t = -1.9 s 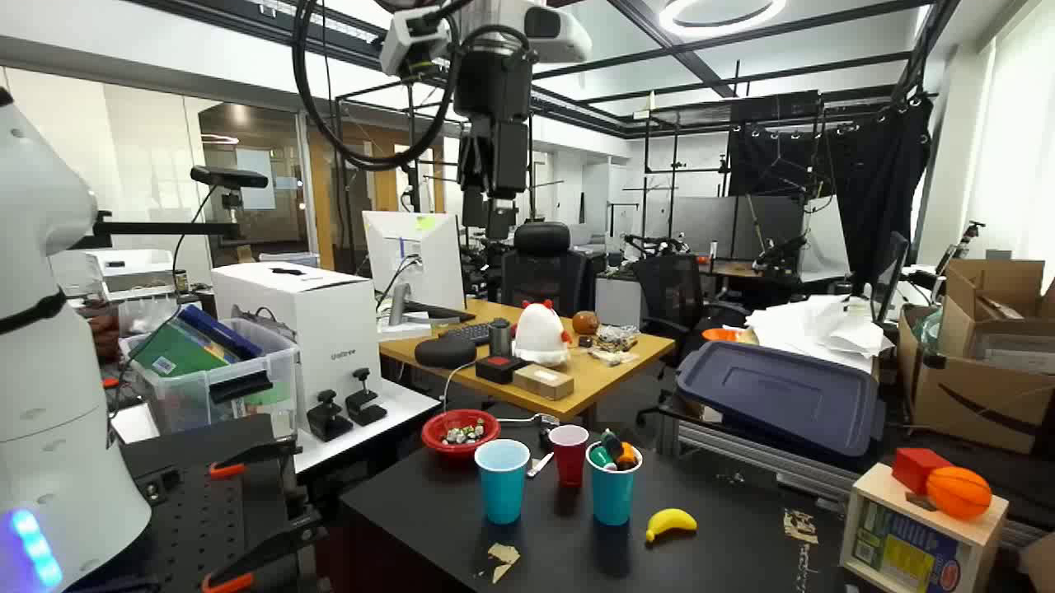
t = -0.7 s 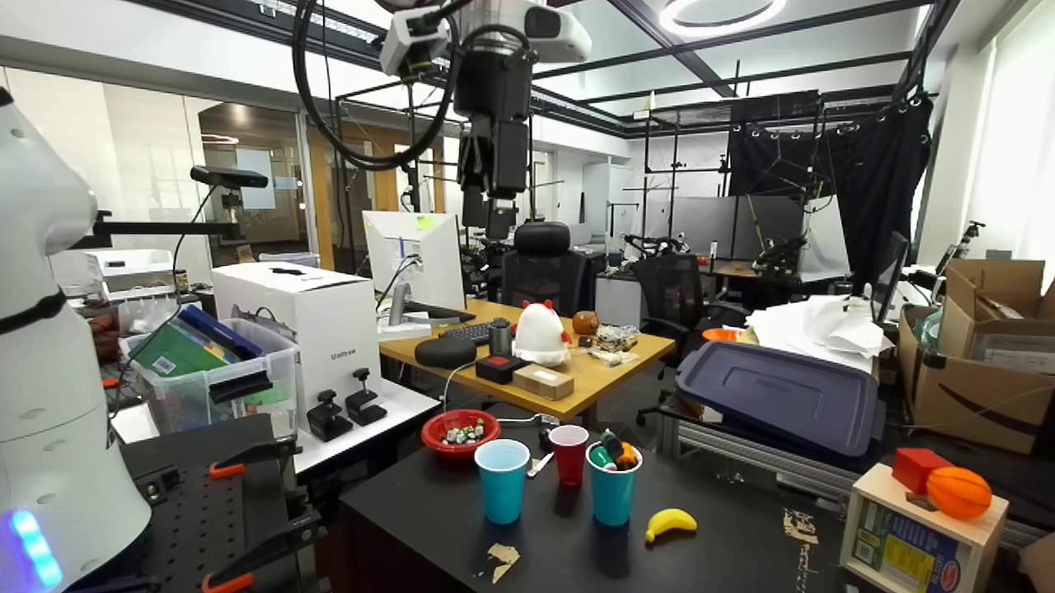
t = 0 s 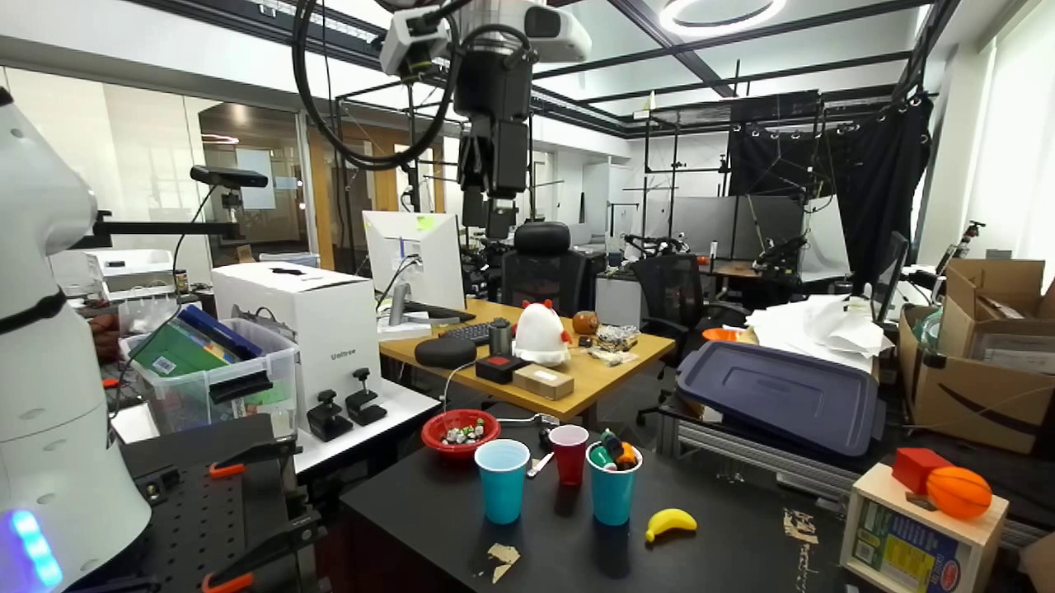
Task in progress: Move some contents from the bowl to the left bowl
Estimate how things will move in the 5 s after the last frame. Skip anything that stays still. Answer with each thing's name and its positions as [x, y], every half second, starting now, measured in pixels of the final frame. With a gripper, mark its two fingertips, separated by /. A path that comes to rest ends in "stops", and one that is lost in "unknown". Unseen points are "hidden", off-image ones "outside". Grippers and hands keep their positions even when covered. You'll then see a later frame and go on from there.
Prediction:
gripper: [500, 238]/[474, 227] [500, 241]/[474, 229] [509, 275]/[481, 261] [510, 318]/[486, 302] [519, 347]/[496, 330] [508, 375]/[484, 357] [490, 384]/[462, 366] [488, 383]/[460, 366] [488, 383]/[460, 366] [488, 384]/[459, 367] [498, 383]/[468, 367]

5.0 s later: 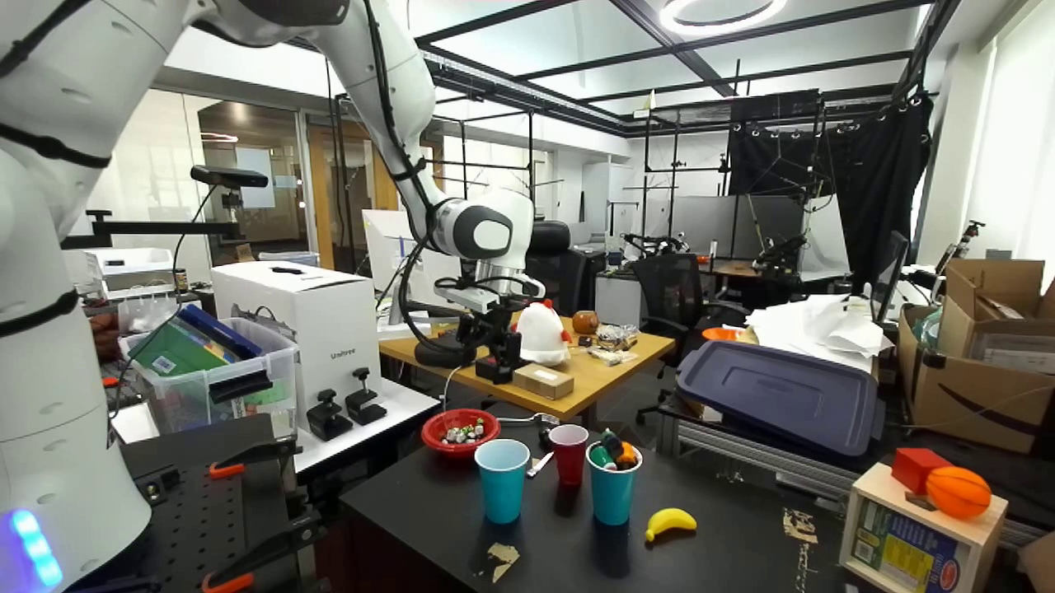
red bowl: [460, 433] [460, 433] [460, 433] [461, 432] [463, 430] [468, 426] [471, 423] [469, 421] [470, 422] [479, 430] [488, 436]
clump of wrapped candies: [467, 435] [467, 435] [467, 435] [467, 434] [470, 433] [473, 429] [475, 426] [477, 424] [482, 425] [492, 432] [501, 436]
clump of wrapped candies: [457, 437] [457, 437] [457, 437] [457, 436] [460, 433] [464, 429] [466, 426] [465, 425] [467, 427] [476, 435] [485, 440]
gripper: [498, 383]/[468, 367] [514, 385]/[484, 372] [512, 402]/[484, 388] [503, 413]/[476, 396] [489, 419]/[463, 401] [485, 442]/[461, 421] [484, 438]/[465, 422] [480, 431]/[474, 426] [484, 432]/[480, 430] [495, 441]/[491, 439] [509, 451]/[504, 449]

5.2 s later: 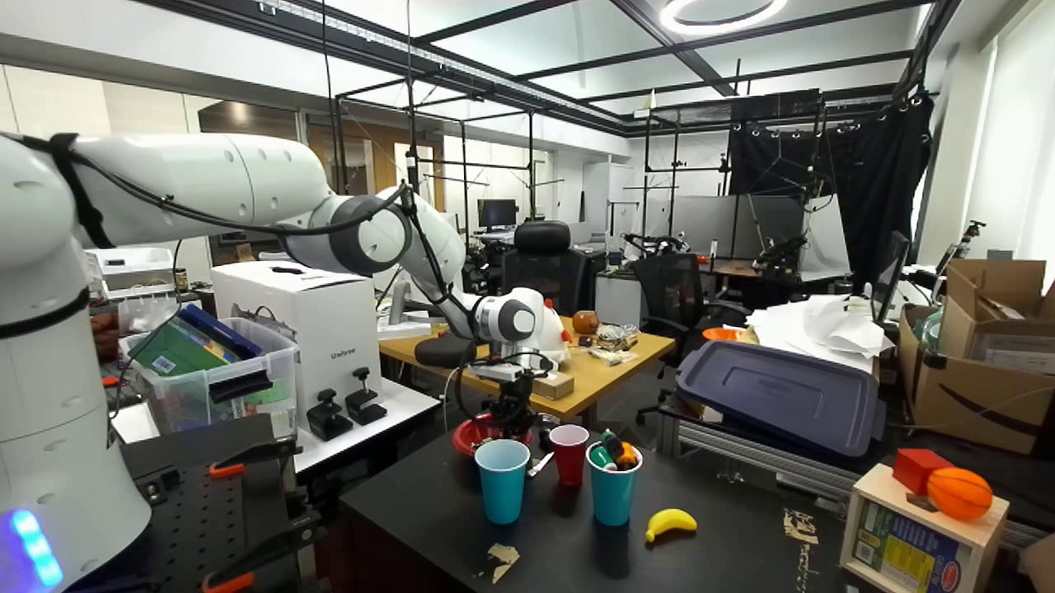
clump of wrapped candies: [504, 437] [500, 429] [483, 416] [468, 410] [450, 399] [431, 383] [484, 376] [494, 389] [498, 405] [501, 421] [494, 429]
gripper: [511, 451]/[507, 449] [505, 432]/[500, 430] [487, 418]/[483, 417] [481, 415]/[476, 413] [445, 408]/[442, 406] [434, 390]/[432, 387] [484, 375]/[482, 373] [515, 395]/[513, 393] [514, 409]/[513, 407] [504, 417]/[504, 415] [496, 422]/[496, 421]

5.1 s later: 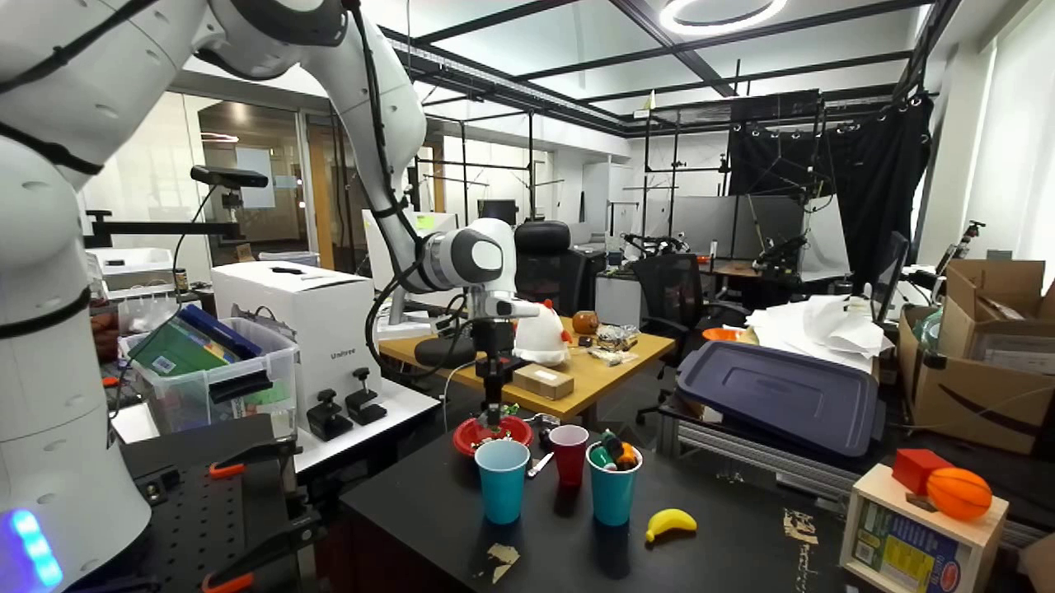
clump of wrapped candies: [493, 430] [499, 471] hidden hidden hidden hidden hidden hidden hidden hidden hidden
gripper: [496, 423]/[496, 421] [495, 424]/[495, 418] [494, 408]/[489, 399] [510, 383]/[494, 374] [523, 394]/[497, 384] [531, 409]/[500, 399] [527, 420]/[495, 407] [519, 429]/[487, 414] [507, 438]/[476, 421] stops

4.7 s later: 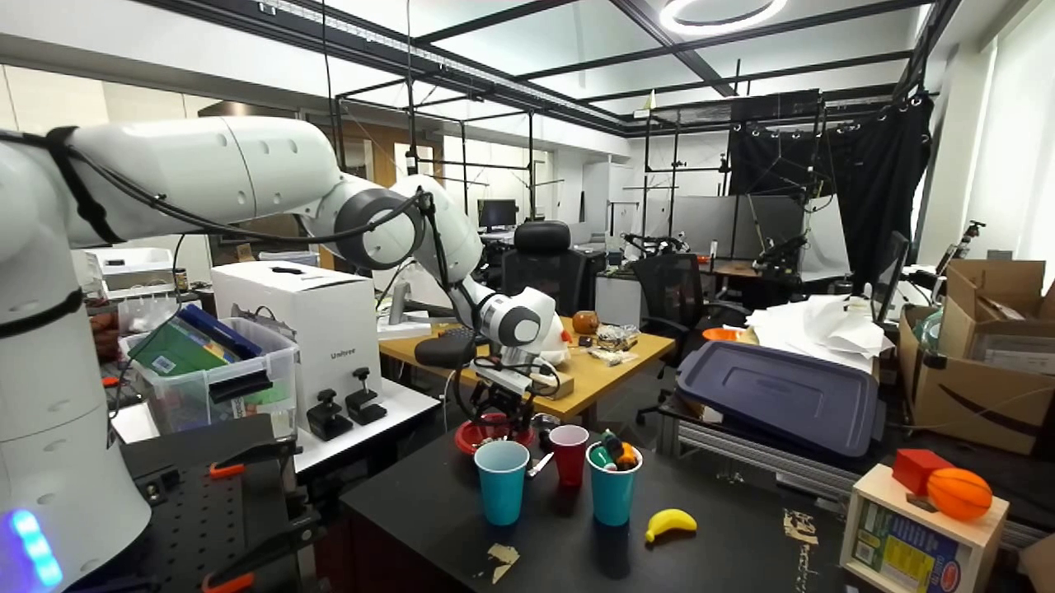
clump of wrapped candies: [491, 441] [491, 440] [489, 441] [489, 440] [494, 433] [502, 422] [510, 412] [514, 405] [517, 399] stops
gripper: [508, 442]/[478, 425] [508, 447]/[477, 431] [498, 449]/[480, 440] [490, 444]/[486, 442] [493, 443]/[489, 441] [507, 424]/[503, 422] [515, 411]/[511, 409] [519, 413]/[515, 411] [521, 406]/[517, 403] [526, 393]/[522, 390] [524, 392]/[521, 389]

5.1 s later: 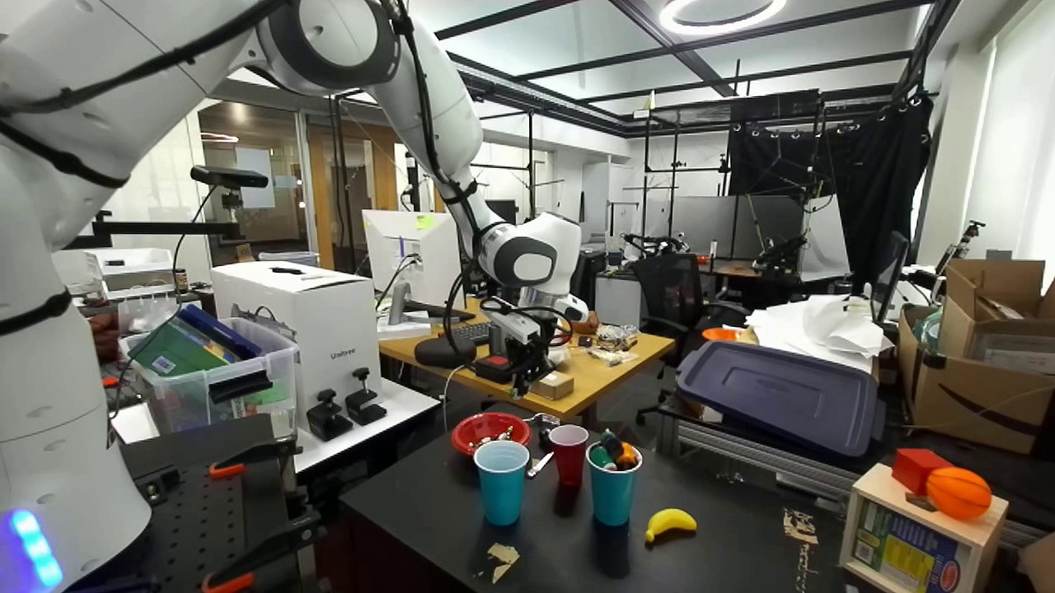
clump of wrapped candies: [516, 392] [510, 397] [505, 397] [508, 398] [512, 399] [515, 400] [503, 400] [492, 400] stops
gripper: [523, 393]/[520, 390] [516, 397]/[513, 394] [509, 397]/[507, 394] [509, 398]/[507, 395] [512, 400]/[511, 398] [516, 402]/[515, 400] [502, 404]/[502, 402] [490, 402]/[490, 401] [478, 401]/[479, 400] [475, 399]/[477, 399] [485, 401]/[487, 402]

